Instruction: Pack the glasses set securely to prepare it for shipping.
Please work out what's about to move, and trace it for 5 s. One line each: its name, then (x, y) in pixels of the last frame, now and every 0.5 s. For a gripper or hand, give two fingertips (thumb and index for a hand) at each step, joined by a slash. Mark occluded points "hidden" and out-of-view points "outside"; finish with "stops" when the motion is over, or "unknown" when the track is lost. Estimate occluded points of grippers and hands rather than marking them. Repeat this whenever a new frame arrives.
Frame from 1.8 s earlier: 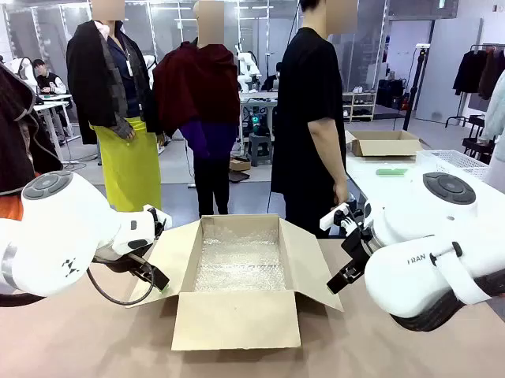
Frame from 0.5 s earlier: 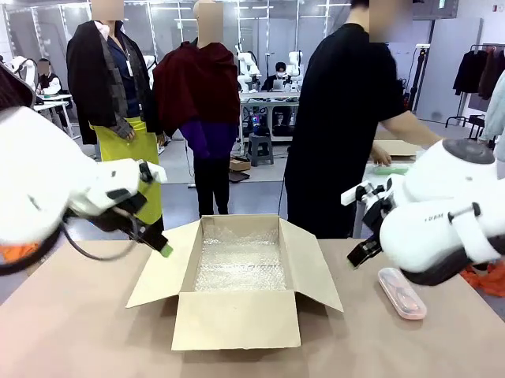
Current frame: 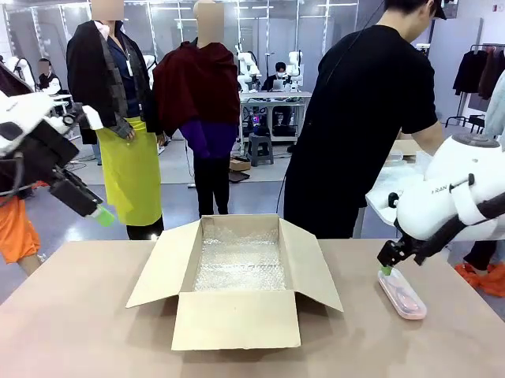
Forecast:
pink glasses case: (402, 293) (402, 293) (402, 293) (404, 295) (405, 283) (401, 247) (375, 215) (316, 212) (267, 221) (248, 235) (244, 244)
green glasses case: hidden (385, 147) (376, 137) (365, 131) (358, 130) (357, 133) hidden hidden hidden hidden hidden
hand on the left: (448, 157)/(456, 165) (410, 136)/(417, 142) (380, 128)/(383, 137) (368, 127)/(371, 136) (360, 127)/(361, 137) (359, 131)/(357, 140) (358, 133)/(357, 142) outside outside outside outside
hand on the right: outside (382, 145)/(391, 147) (367, 124)/(374, 124) (355, 123)/(364, 123) (348, 124)/(357, 125) outside outside outside outside outside outside
robot's right gripper: (416, 266)/(385, 273) (418, 284)/(385, 288) (415, 290)/(385, 293) (410, 292)/(387, 294) (410, 287)/(388, 288) (407, 238)/(386, 241) (382, 213)/(367, 222) (312, 202)/(310, 216) (262, 212)/(263, 227) (242, 230)/(242, 244) (244, 237)/(244, 254)

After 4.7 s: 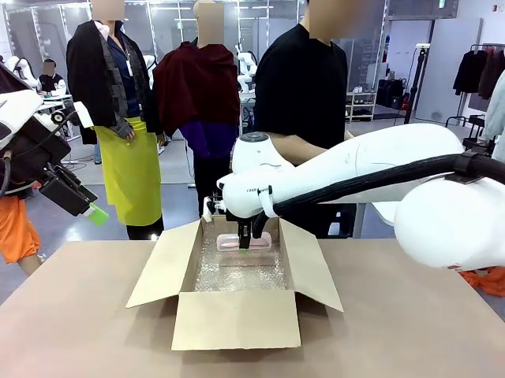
pink glasses case: (244, 242) (245, 245) (246, 249) stops
hand on the left: outside outside outside (420, 282)/(406, 302) (386, 247)/(376, 263) (353, 213)/(347, 224) (353, 195)/(350, 204) (377, 187)/(374, 196) (386, 189)/(390, 195) (391, 192)/(404, 195) (380, 154)/(376, 162)
hand on the right: outside outside outside outside outside outside outside (365, 159)/(372, 163) outside outside (359, 139)/(367, 143)
robot's right gripper: (241, 237)/(241, 251) (244, 235)/(243, 253) (245, 233)/(244, 253) (245, 233)/(244, 253) (245, 232)/(244, 253) (252, 211)/(245, 231) (297, 206)/(280, 223) (390, 215)/(358, 225) (456, 242)/(414, 242) (454, 242)/(412, 243) (439, 253)/(401, 255)

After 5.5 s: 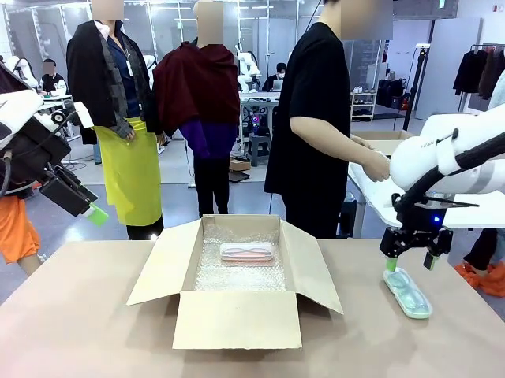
green glasses case: (407, 292) (407, 292) (407, 292) (407, 293) (407, 294) (404, 275) (391, 234) (330, 227) (264, 245) (249, 262) (242, 280)
clear bubble wrap sheet: (379, 178) (382, 179) (385, 180) (388, 182) (391, 183) (392, 183) (397, 183) (398, 180) (402, 169) (418, 164) (410, 109)
hand on the left: (391, 167)/(387, 177) (404, 172)/(404, 182) (418, 178)/(421, 187) (426, 181)/(431, 191) (427, 180)/(431, 191) (420, 183)/(423, 193) (427, 195)/(425, 206) (432, 158)/(442, 165) outside outside (421, 102)/(427, 95)
hand on the right: (365, 146)/(374, 149) outside outside outside outside outside outside outside outside outside (348, 131)/(355, 129)
robot's right gripper: (426, 269)/(391, 269) (429, 288)/(394, 287) (424, 299)/(389, 296) (419, 301)/(387, 299) (417, 303)/(391, 301) (416, 281)/(392, 283) (403, 238)/(387, 249) (332, 225)/(334, 241) (268, 242)/(270, 258) (251, 260)/(253, 275) (246, 273)/(246, 288)

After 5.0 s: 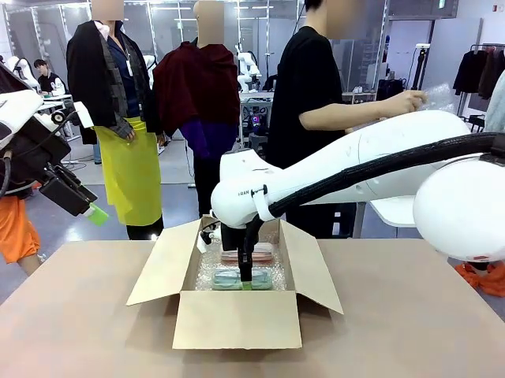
open cardboard box: hidden hidden hidden hidden hidden hidden (403, 167) (396, 166) (392, 166) stops
clear bubble wrap sheet: (410, 109) (398, 100) hidden hidden hidden hidden hidden hidden (394, 163) stops
hand on the left: (421, 102)/(427, 95) (409, 98)/(416, 92) outside outside outside outside outside (395, 161)/(397, 169) (395, 160)/(397, 169) (394, 157)/(396, 166) (313, 211)/(303, 216)
hand on the right: (348, 131)/(355, 129) outside outside outside outside outside outside outside outside (368, 143)/(378, 145) outside
robot's left gripper: (103, 222)/(94, 202) (103, 222)/(94, 202) (103, 222)/(94, 202) (103, 222)/(94, 202) (99, 220)/(89, 208) (110, 213)/(97, 220) (121, 212)/(108, 228) (128, 222)/(120, 243) (127, 230)/(121, 253) (128, 227)/(123, 250) (131, 246)/(126, 269)
robot's right gripper: (246, 273)/(246, 288) (247, 264)/(246, 283) (247, 265)/(246, 284) (247, 265)/(246, 283) (247, 257)/(246, 276) (265, 216)/(253, 230) (326, 213)/(304, 224) (393, 241)/(361, 247) (423, 241)/(387, 242) (417, 243)/(381, 245) (417, 243)/(381, 245)

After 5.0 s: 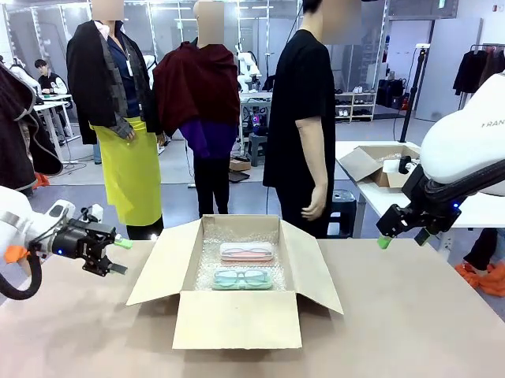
pink glasses case: (247, 252) (247, 252) (247, 252) (247, 252) (246, 251) (246, 250) (245, 251) (218, 251) (188, 252) (157, 253) (127, 254)
green glasses case: (242, 280) (242, 280) (242, 280) (242, 279) (241, 279) (241, 279) (241, 280) (211, 278) (177, 279) (142, 281) (107, 282)
open cardboard box: (239, 276) (239, 276) (239, 276) (239, 275) (238, 274) (238, 274) (236, 275) (204, 276) (169, 277) (133, 278) (97, 280)
hand on the left: (313, 211)/(303, 216) (326, 201)/(323, 208) (333, 200)/(325, 206) (334, 205)/(325, 211) (338, 204)/(328, 211) (340, 204)/(330, 210) (340, 204)/(330, 210) (340, 204)/(330, 210) (343, 197)/(333, 204) (345, 191)/(336, 199) (348, 184)/(339, 193)
robot's left gripper: (131, 246)/(126, 269) (141, 250)/(141, 272) (149, 245)/(152, 269) (155, 244)/(158, 262) (153, 244)/(156, 256) (154, 251)/(155, 251) (154, 251)/(154, 252) (124, 254)/(125, 255) (80, 252)/(80, 253) (47, 253)/(48, 254) (12, 251)/(12, 252)

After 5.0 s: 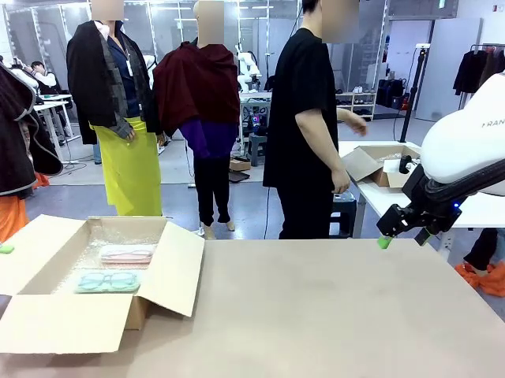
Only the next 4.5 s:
open cardboard box: (390, 166) (390, 167) (384, 164) (344, 195) (296, 234) (248, 273) stops
clear bubble wrap sheet: (391, 163) (391, 164) (384, 161) (343, 189) (295, 225) (247, 261) stops
hand on the left: (348, 184)/(339, 193) (347, 167)/(348, 178) (347, 164)/(350, 173) (298, 179)/(296, 186) (237, 198)/(230, 202) (176, 217)/(163, 219) (174, 220)/(160, 220) (182, 191)/(166, 196) (242, 197)/(229, 202) (302, 203)/(291, 208)
hand on the right: (356, 131)/(365, 135) (381, 143)/(392, 149) (381, 137)/(392, 143) (355, 159)/(366, 162) (324, 189)/(335, 189) (294, 218)/(304, 217) (294, 217)/(305, 216) (311, 202)/(304, 209) outside outside
robot's left gripper: (12, 251)/(12, 252) (12, 252)/(12, 253) (12, 252)/(12, 253) (9, 249)/(10, 254) outside outside outside outside stops

